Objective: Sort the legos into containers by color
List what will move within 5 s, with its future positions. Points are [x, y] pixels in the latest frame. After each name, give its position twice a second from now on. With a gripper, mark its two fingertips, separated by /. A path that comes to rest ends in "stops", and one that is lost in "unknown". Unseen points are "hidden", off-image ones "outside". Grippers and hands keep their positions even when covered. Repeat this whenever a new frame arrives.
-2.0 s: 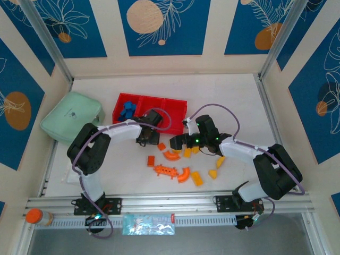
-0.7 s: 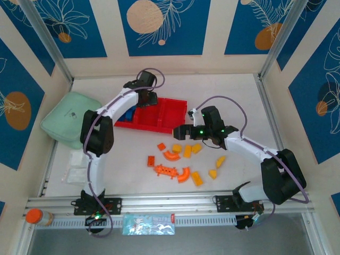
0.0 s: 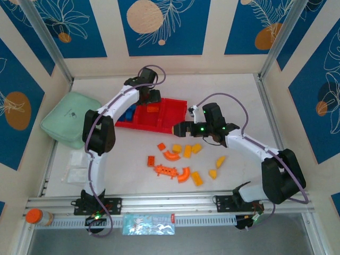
robot's left gripper: [143, 102]/[156, 100] [145, 114]/[159, 114] [151, 145]/[165, 145] [154, 145]/[168, 144] [151, 148]/[162, 147] [153, 148]/[160, 147] [151, 133]/[156, 133] [148, 104]/[153, 103] [148, 103]/[156, 103] [145, 100]/[154, 100] [152, 128]/[163, 130]
robot's right gripper: [173, 130]/[186, 129] [175, 135]/[187, 134] [177, 142]/[190, 142] [179, 139]/[192, 140] [179, 139]/[191, 140] [179, 139]/[191, 140] [177, 132]/[189, 133] [176, 122]/[188, 123] [179, 119]/[190, 121] [179, 119]/[190, 121] [183, 132]/[195, 135]

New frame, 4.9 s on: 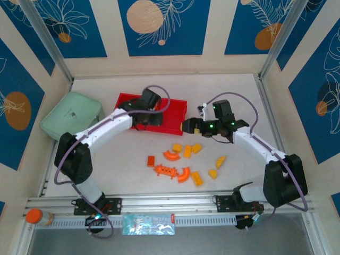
orange curved tube piece: [172, 156] [172, 156] [172, 156] [171, 156] [171, 157] [171, 157] hidden hidden [150, 114] [146, 117] hidden
robot's left gripper: [149, 119]/[159, 120] [162, 144]/[177, 149] [166, 147]/[181, 158] [168, 148]/[180, 160] [170, 150]/[180, 160] [168, 149]/[178, 159] [163, 142]/[173, 151] [143, 113]/[155, 115] [147, 110]/[159, 109] [144, 111]/[158, 109] [141, 119]/[157, 119]
robot's right gripper: [182, 128]/[193, 130] [189, 139]/[201, 143] [196, 137]/[207, 143] [197, 137]/[208, 143] [197, 137]/[208, 143] [196, 136]/[208, 142] [194, 136]/[205, 142] [182, 133]/[194, 137] [182, 133]/[195, 136] [182, 132]/[195, 136] [177, 140]/[190, 141]

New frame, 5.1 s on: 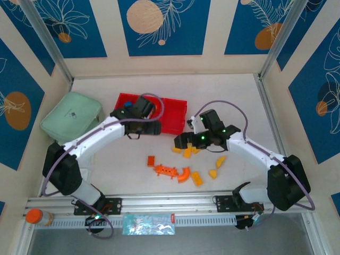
dark orange rectangular brick: [151, 161] [151, 161] [150, 161] [150, 160] [148, 145] [146, 119] [149, 116] [153, 121] stops
robot's left gripper: [141, 128]/[157, 129] [142, 155]/[156, 157] [146, 158]/[156, 160] [149, 159]/[154, 160] [145, 140]/[151, 141] [145, 114]/[151, 114] [146, 113]/[155, 113] [142, 114]/[152, 113] [144, 139]/[156, 143] [158, 153]/[168, 168] [162, 158]/[170, 175]
robot's right gripper: [175, 145]/[188, 145] [171, 154]/[184, 152] [174, 151]/[187, 149] [175, 149]/[188, 148] [180, 140]/[193, 141] [179, 136]/[193, 136] [179, 135]/[193, 135] [180, 135]/[194, 136] [182, 144]/[196, 145] [194, 145]/[207, 149] [194, 145]/[207, 149]

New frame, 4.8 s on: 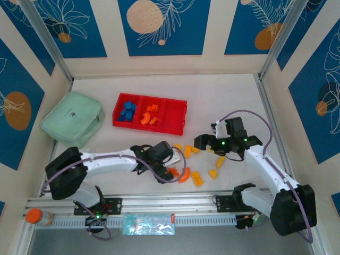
long orange piece with pegs: [166, 171] [166, 171] [166, 170] [166, 169] [158, 136] [153, 126] [149, 117] [148, 115] stops
robot's left gripper: [161, 159]/[169, 176] [164, 159]/[170, 174] [166, 165]/[169, 172] [167, 164]/[169, 169] [156, 132]/[161, 135] [150, 110]/[155, 110] [147, 108]/[155, 109] [147, 108]/[156, 108] [158, 138]/[169, 142] [170, 160]/[182, 166] [177, 171]/[187, 179]
robot's right gripper: [194, 145]/[208, 149] [195, 144]/[208, 149] [195, 144]/[208, 149] [195, 144]/[207, 149] [188, 139]/[201, 141] [187, 138]/[200, 140] [184, 137]/[197, 139] [184, 135]/[198, 138] [191, 144]/[205, 148] [197, 152]/[211, 159] [201, 148]/[215, 156]

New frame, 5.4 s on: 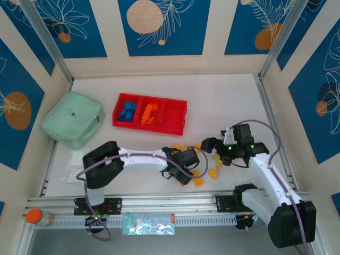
orange curved tube piece: [186, 177] [186, 176] [186, 176] [177, 162] [152, 120] [152, 113] [153, 114] stops
robot's left gripper: [178, 171]/[187, 179] [183, 174]/[187, 177] [184, 175]/[185, 176] [175, 161]/[175, 161] [149, 118]/[151, 118] [147, 110]/[153, 110] [141, 115]/[151, 115] [136, 141]/[153, 142] [132, 145]/[149, 144] [129, 146]/[147, 145] [129, 145]/[147, 143]
robot's right gripper: [201, 148]/[214, 157] [201, 148]/[214, 157] [201, 148]/[214, 157] [193, 148]/[206, 154] [178, 142]/[192, 144] [178, 138]/[194, 140] [174, 140]/[191, 138] [169, 148]/[183, 142] [169, 152]/[182, 145] [170, 154]/[177, 149] [170, 145]/[174, 142]

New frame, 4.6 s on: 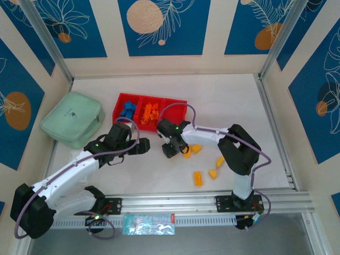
yellow rounded brick: [197, 149] [197, 149] [197, 149] [197, 149] [197, 149] [197, 149] [197, 149] [196, 145] [180, 125] [173, 119] [169, 116]
robot's left gripper: [129, 146]/[147, 144] [130, 143]/[148, 141] [136, 130]/[153, 129] [136, 129]/[154, 127] [139, 133]/[156, 133] [148, 143]/[166, 145] [150, 143]/[168, 145] [150, 142]/[167, 144] [136, 137]/[154, 138] [131, 136]/[150, 135] [131, 136]/[150, 135]
robot's right gripper: [170, 153]/[176, 149] [170, 138]/[175, 135] [169, 114]/[174, 113] [167, 108]/[176, 107] [181, 125]/[193, 123] [193, 143]/[206, 146] [196, 147]/[204, 150] [198, 145]/[203, 146] [177, 121]/[183, 122] [170, 114]/[176, 114] [169, 110]/[176, 110]

